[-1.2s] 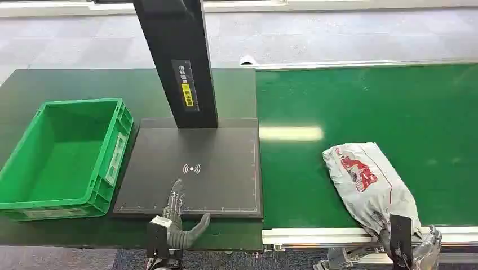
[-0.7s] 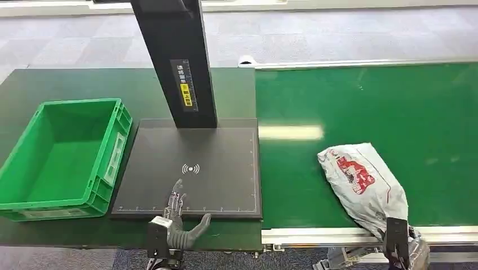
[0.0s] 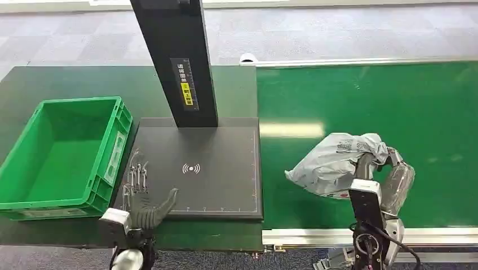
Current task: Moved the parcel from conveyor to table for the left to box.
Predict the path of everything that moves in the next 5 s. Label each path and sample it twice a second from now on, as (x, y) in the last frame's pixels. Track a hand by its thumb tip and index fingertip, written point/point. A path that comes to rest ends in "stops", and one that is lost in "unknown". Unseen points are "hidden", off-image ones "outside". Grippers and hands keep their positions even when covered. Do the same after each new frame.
white plastic parcel with red print: (338, 164) (316, 141) (285, 119) (250, 123) (215, 134) (194, 160) (190, 171) (193, 176) (208, 178) (223, 178) (229, 172)
left robot hand: (176, 189)/(137, 150) (157, 180)/(112, 136) (147, 174)/(98, 126) (151, 170)/(102, 123) (154, 166)/(106, 121) (157, 166)/(110, 122) (161, 169)/(117, 125) (162, 183)/(124, 138) (180, 205)/(164, 154) (197, 217)/(194, 170) (203, 198)/(190, 175)
right robot hand: (369, 154)/(385, 148) (346, 128)/(363, 119) (308, 91)/(324, 78) (261, 97)/(276, 83) (214, 112)/(227, 88) (182, 145)/(191, 89) (180, 146)/(189, 87) (196, 138)/(210, 71) (238, 132)/(263, 70) (274, 127)/(310, 70) (287, 131)/(324, 77)

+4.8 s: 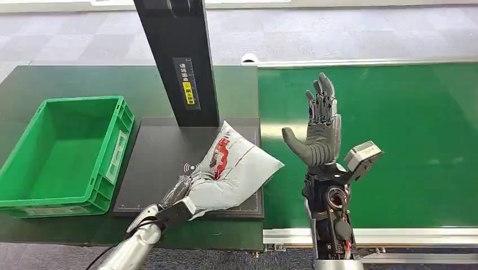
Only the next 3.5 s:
white plastic parcel with red print: (230, 172) (227, 172) (223, 173) (168, 158) (113, 144) (58, 129) (61, 133) (68, 130)
left robot hand: (207, 200)/(193, 176) (198, 195)/(187, 173) (195, 197)/(184, 174) (144, 174)/(128, 153) (94, 152)/(71, 133) (43, 129)/(15, 113) (58, 125)/(7, 91) (69, 108)/(22, 80)
right robot hand: (285, 129)/(322, 74) (291, 134)/(327, 81) (292, 135)/(329, 83) (298, 153)/(330, 111) (304, 171)/(331, 138) (310, 189)/(332, 166) (313, 190)/(335, 169) (314, 192)/(335, 171)

